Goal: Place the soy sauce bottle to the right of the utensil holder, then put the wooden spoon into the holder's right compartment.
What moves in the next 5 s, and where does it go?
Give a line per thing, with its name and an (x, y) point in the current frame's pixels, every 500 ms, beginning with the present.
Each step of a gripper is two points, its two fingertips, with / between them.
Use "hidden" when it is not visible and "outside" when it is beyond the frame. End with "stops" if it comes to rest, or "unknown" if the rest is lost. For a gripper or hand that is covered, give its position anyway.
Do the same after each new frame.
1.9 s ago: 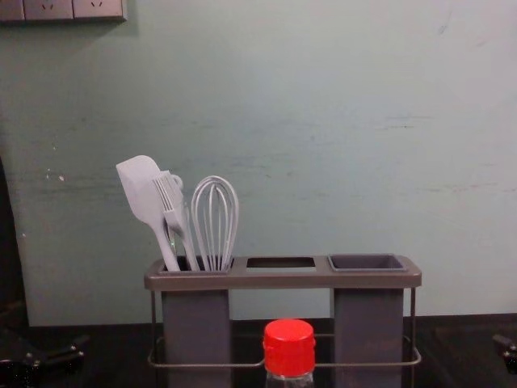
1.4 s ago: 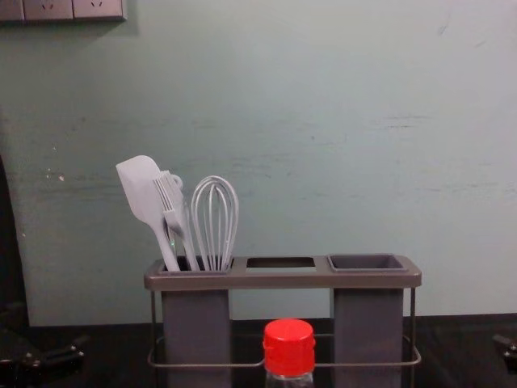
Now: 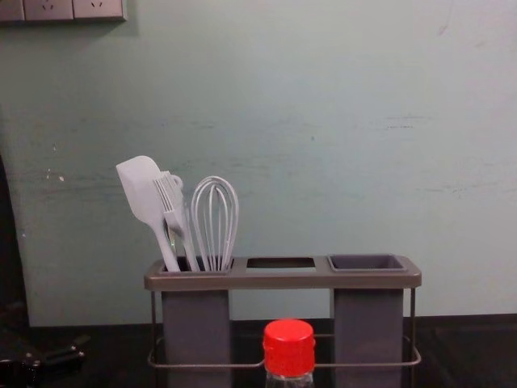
soy sauce bottle with red cap: (289, 357) (289, 357) (289, 357) (289, 357) (289, 357) (289, 357) (288, 358) (287, 358) (307, 356) (410, 339) (489, 329)
right gripper: outside outside (436, 386)/(467, 378) (328, 386)/(359, 349) (285, 386)/(319, 329) (268, 386)/(302, 330) (270, 381)/(299, 335) (271, 376)/(296, 340) (293, 362)/(316, 336) (402, 317)/(424, 295) (491, 279)/(503, 260)

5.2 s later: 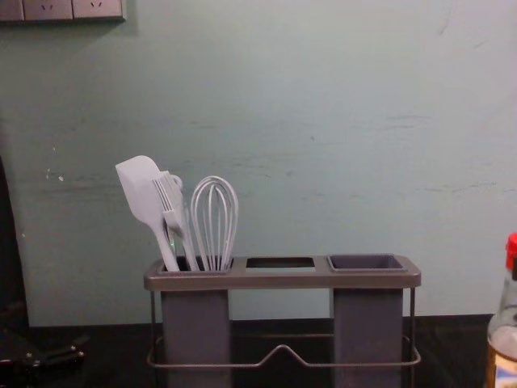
soy sauce bottle with red cap: (506, 327) (488, 318) (470, 322) (470, 325) (469, 327) stops
right gripper: (515, 268)/(515, 251) (480, 258)/(500, 243) (461, 264)/(482, 251) (460, 270)/(482, 256) (459, 276)/(481, 262) (457, 282)/(483, 264) (451, 288)/(487, 259) (456, 277)/(493, 249) (476, 225)/(515, 197) (453, 254)/(493, 213) (377, 366)/(416, 322)

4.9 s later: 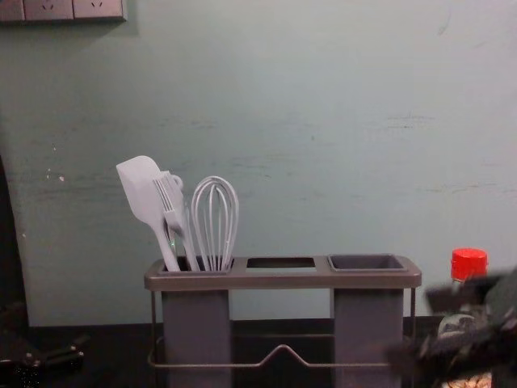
wooden spoon: hidden hidden hidden hidden hidden hidden hidden (355, 362) (355, 284) (355, 205) (351, 144)
right gripper: (389, 359)/(428, 300) (343, 386)/(380, 386) outside outside outside outside outside (297, 361)/(336, 308) (294, 262)/(332, 225) (292, 163)/(328, 141) (286, 87)/(321, 77)

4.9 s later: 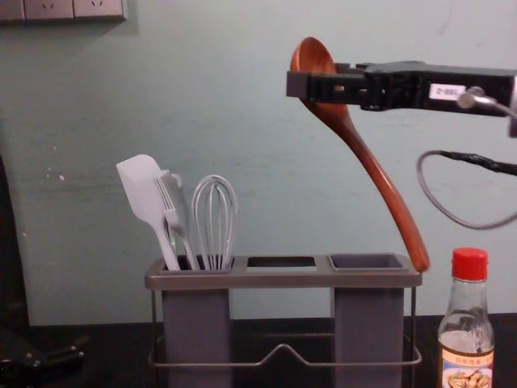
wooden spoon: (355, 142) (335, 153) (316, 164) (321, 183) (334, 204) (346, 225) (354, 234) (362, 243) (368, 255) (372, 266) (385, 267)
right gripper: (289, 84)/(325, 74) (271, 100)/(306, 88) (253, 115)/(287, 102) (266, 134)/(300, 120) (287, 153)/(322, 139) (308, 173)/(343, 158) (323, 183)/(359, 166) (339, 193)/(375, 175) (348, 200)/(385, 180) (348, 198)/(387, 176) (355, 183)/(395, 161)

